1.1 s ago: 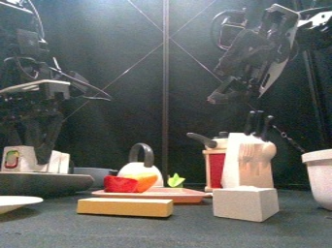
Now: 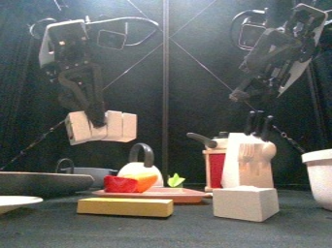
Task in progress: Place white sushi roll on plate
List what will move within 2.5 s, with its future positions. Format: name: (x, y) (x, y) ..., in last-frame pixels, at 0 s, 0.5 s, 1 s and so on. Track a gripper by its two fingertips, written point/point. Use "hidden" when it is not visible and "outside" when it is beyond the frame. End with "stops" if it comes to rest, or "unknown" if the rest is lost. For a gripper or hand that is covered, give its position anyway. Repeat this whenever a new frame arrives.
white sushi roll: (101, 127) (123, 142) (145, 157) (150, 165) (147, 183) (147, 183)
left gripper: (99, 127)/(93, 126) (119, 144)/(114, 142) (139, 161)/(135, 159) (145, 167)/(142, 164) (153, 158)/(154, 155) (165, 128)/(158, 133)
right gripper: (240, 68)/(230, 97) (247, 65)/(237, 95) (255, 63)/(243, 93) (256, 62)/(245, 93) (256, 62)/(245, 93) (253, 57)/(241, 87)

